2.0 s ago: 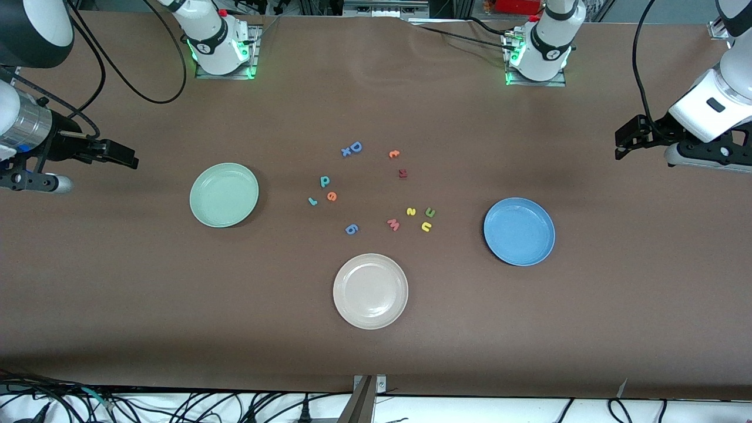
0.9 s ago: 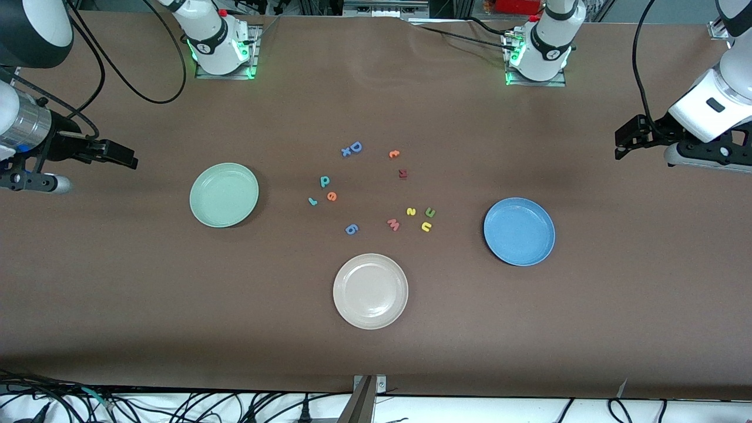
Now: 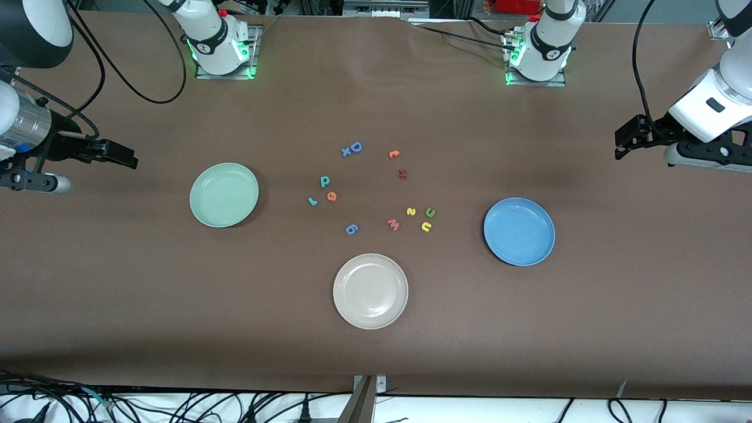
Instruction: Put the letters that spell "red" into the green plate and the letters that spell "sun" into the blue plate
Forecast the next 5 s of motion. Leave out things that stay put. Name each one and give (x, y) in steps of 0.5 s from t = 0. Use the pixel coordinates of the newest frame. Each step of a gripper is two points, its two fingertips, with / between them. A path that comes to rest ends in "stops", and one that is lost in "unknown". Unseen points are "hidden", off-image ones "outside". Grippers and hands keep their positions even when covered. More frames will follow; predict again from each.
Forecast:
robot's right gripper: (94, 160)/(135, 165) (94, 160)/(135, 165) (92, 160)/(133, 165) (79, 156)/(122, 162) (86, 159)/(127, 164) (87, 159)/(129, 164) (80, 160)/(121, 167) (71, 156)/(113, 163) (74, 157)/(115, 163) (106, 164)/(146, 168) (165, 181)/(203, 186)

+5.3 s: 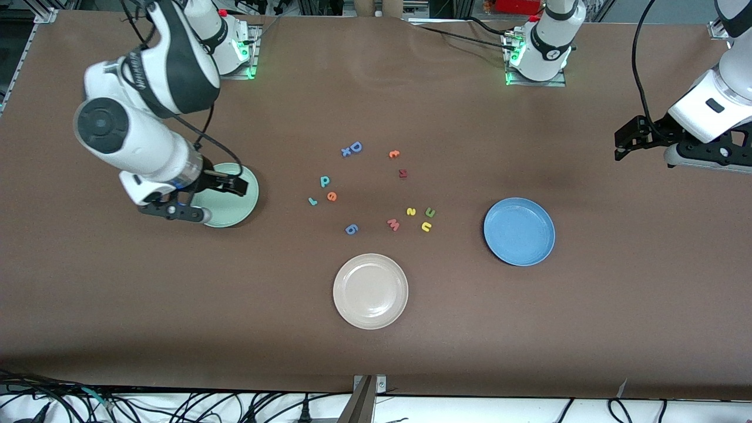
robot's left gripper: (618, 156)/(666, 163) (618, 156)/(666, 163) (610, 162)/(657, 169) (557, 186)/(598, 196) (491, 208)/(528, 219) (446, 217)/(472, 226) (430, 213)/(452, 222) (421, 209)/(442, 219) (421, 207)/(440, 216) (423, 209)/(436, 215) (427, 210)/(434, 214)
robot's right gripper: (204, 186)/(241, 192) (241, 183)/(275, 189) (283, 175)/(314, 182) (312, 174)/(339, 180) (310, 176)/(337, 178) (313, 177)/(335, 179) (318, 180)/(335, 181) (321, 182)/(331, 182) (321, 183)/(330, 183) (296, 185)/(305, 186) (244, 189)/(253, 190)

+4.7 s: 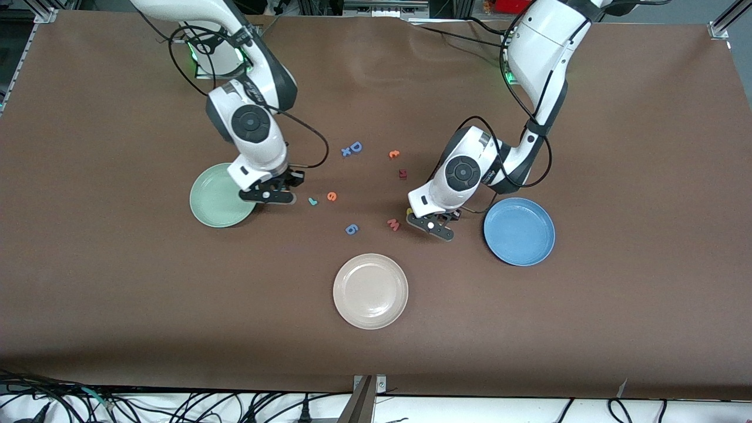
robot's left gripper: (425, 211)/(434, 215) (432, 208)/(440, 212) (484, 224)/(492, 229) (505, 228)/(513, 232) (502, 227)/(512, 232) (490, 225)/(518, 241) (496, 231)/(526, 247) (501, 228)/(532, 244) (477, 225)/(510, 232) (437, 227)/(469, 222) (410, 242)/(437, 230)
robot's right gripper: (276, 186)/(285, 187) (224, 189)/(234, 189) (215, 184)/(224, 184) (215, 184)/(228, 184) (216, 183)/(245, 184) (251, 182)/(280, 182) (290, 189)/(318, 186) (299, 194)/(324, 191) (300, 200)/(324, 197) (299, 203)/(322, 199) (303, 204)/(319, 201)

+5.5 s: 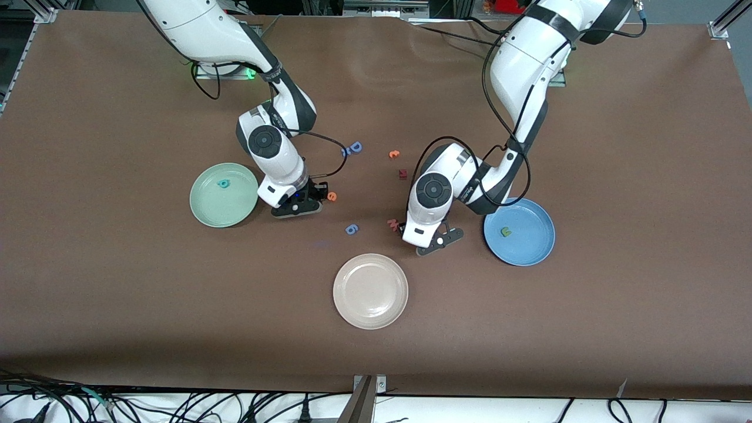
robot's left gripper: (408, 231)/(431, 220) (411, 229)/(433, 219) (414, 230)/(433, 221) (417, 233)/(436, 224) (414, 230)/(431, 221) (417, 228)/(426, 224) (420, 230)/(429, 227) (463, 233)/(474, 231) (512, 236)/(522, 236) (518, 236)/(529, 236) (509, 235)/(536, 235)
robot's right gripper: (304, 205)/(320, 202) (307, 208)/(321, 205) (306, 208)/(320, 205) (306, 206)/(319, 204) (310, 204)/(317, 204) (309, 203)/(315, 202) (283, 201)/(290, 201) (245, 204)/(251, 202) (229, 204)/(235, 203) (226, 205)/(241, 201) (242, 194)/(273, 192)

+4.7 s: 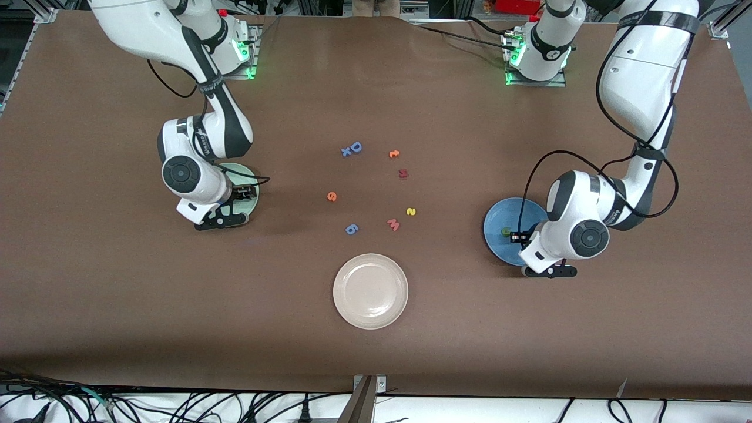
robot's left gripper: (517, 237)/(531, 237) (485, 228)/(518, 228) (426, 216)/(458, 219) (407, 215)/(436, 220) (401, 210)/(429, 214) (402, 211)/(424, 215) (403, 211)/(417, 214) (407, 211)/(416, 212) (446, 213)/(455, 216) (510, 223)/(519, 227) (511, 218)/(520, 222)
robot's right gripper: (223, 201)/(248, 197) (264, 188)/(295, 188) (306, 185)/(333, 192) (318, 187)/(342, 195) (323, 192)/(339, 196) (323, 194)/(339, 198) (327, 196)/(337, 199) (326, 197)/(335, 199) (286, 195)/(295, 197) (241, 194)/(250, 195) (232, 192)/(249, 193)

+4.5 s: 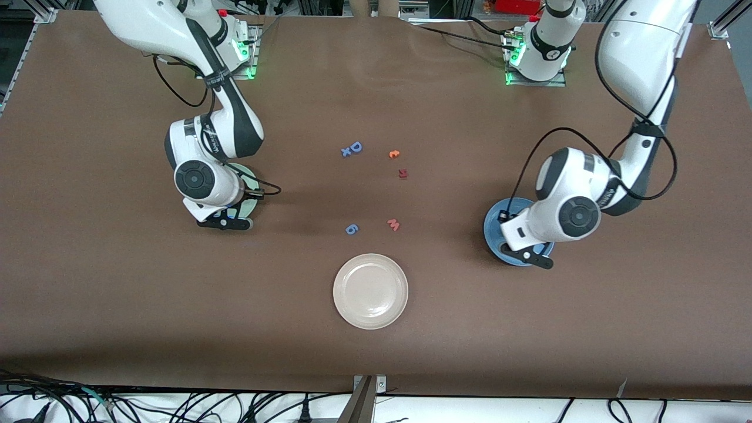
robot's left gripper: (507, 223)/(516, 227) (511, 218)/(520, 221) (506, 217)/(531, 226) (518, 206)/(552, 219) (551, 188)/(593, 203) (583, 161)/(632, 174) (589, 151)/(638, 163) (589, 151)/(638, 162) (593, 151)/(642, 162) stops
robot's right gripper: (242, 195)/(251, 195) (233, 192)/(248, 193) (217, 190)/(249, 191) (181, 178)/(216, 182) (166, 175)/(203, 180) (141, 171)/(179, 178) (138, 168)/(176, 175) (138, 166)/(176, 173) (129, 167)/(167, 174) (128, 167)/(166, 173) (123, 167)/(162, 173)

